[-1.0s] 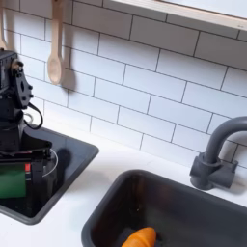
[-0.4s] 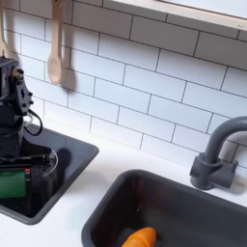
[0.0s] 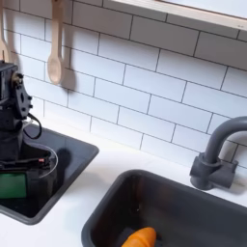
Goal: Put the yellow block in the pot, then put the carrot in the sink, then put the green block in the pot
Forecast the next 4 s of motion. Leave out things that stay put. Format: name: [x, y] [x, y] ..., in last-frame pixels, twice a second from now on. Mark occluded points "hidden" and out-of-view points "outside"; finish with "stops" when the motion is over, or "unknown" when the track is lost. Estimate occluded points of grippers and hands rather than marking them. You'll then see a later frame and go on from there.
green block: [12, 182] [7, 157] [3, 132] hidden hidden hidden hidden hidden hidden
gripper: [14, 181] [18, 155] [5, 130] outside outside outside outside outside outside

